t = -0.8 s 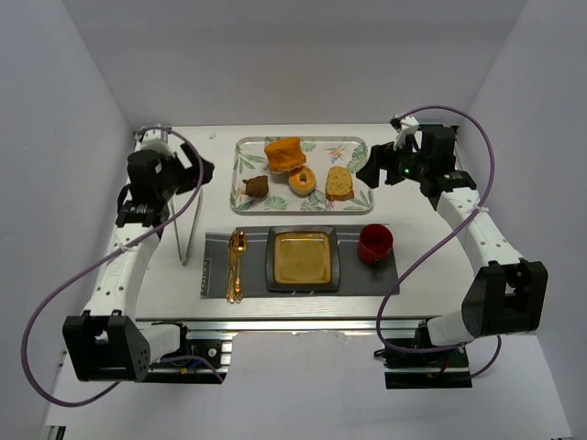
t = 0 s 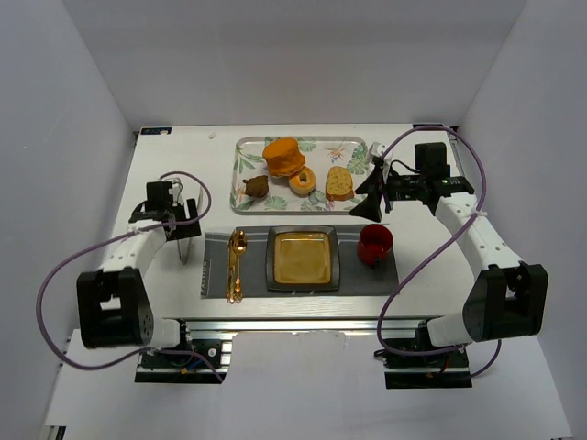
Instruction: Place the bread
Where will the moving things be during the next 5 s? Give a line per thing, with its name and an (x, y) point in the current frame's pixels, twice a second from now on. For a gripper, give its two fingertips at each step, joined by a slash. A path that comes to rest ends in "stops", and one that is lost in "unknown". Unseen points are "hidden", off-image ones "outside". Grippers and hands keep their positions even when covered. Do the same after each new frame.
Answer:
metal tongs: (185, 224) (186, 220) (202, 193) (254, 167) (300, 170) (313, 175) (310, 184) (300, 206) (287, 232) (276, 240) (280, 207)
bread slice: (339, 183) (339, 183) (339, 183) (339, 183) (339, 183) (340, 184) (340, 184) (331, 209) (321, 239) (312, 263) (312, 263)
robot's left gripper: (169, 236)/(195, 232) (179, 233)/(199, 230) (192, 222)/(195, 221) (259, 182)/(266, 181) (302, 178)/(311, 177) (302, 183)/(313, 182) (306, 192)/(311, 192) (306, 190)/(308, 190) (273, 261)/(275, 261) (262, 250)/(274, 250) (271, 217)/(282, 212)
robot's right gripper: (349, 211)/(355, 192) (349, 213)/(355, 193) (350, 212)/(357, 192) (368, 191)/(379, 174) (379, 188)/(392, 173) (380, 188)/(393, 174) (380, 189)/(392, 174) (379, 189)/(392, 174) (377, 191)/(389, 175) (374, 194)/(385, 178) (374, 194)/(385, 178)

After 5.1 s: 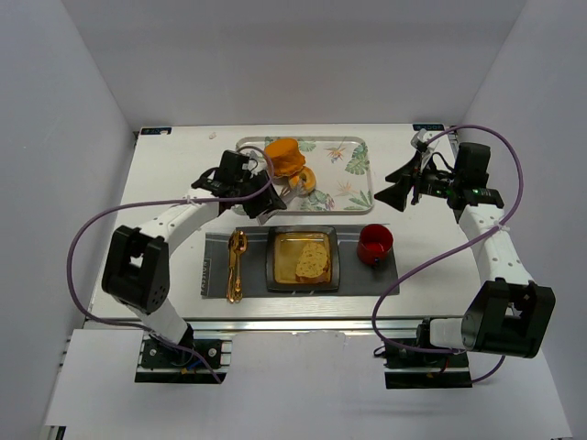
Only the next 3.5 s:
metal tongs: (281, 202) (279, 198) (277, 202) (264, 243) (261, 256) (256, 239) (233, 221) (195, 220)
bagel: (302, 181) (304, 181) (308, 184) (301, 224) (295, 246) stops
robot's left gripper: (274, 212)/(285, 206) (275, 207)/(281, 201) (278, 210)/(280, 208) (260, 257)/(262, 255) (249, 274)/(261, 265) (246, 244)/(250, 241) (234, 235)/(237, 233) (192, 235)/(197, 233)
robot's right gripper: (374, 194)/(385, 178) (374, 197)/(385, 181) (374, 197)/(385, 181) (372, 198)/(382, 181) (367, 200)/(377, 182) (367, 200)/(377, 183) (367, 200)/(377, 183) (358, 205)/(366, 186)

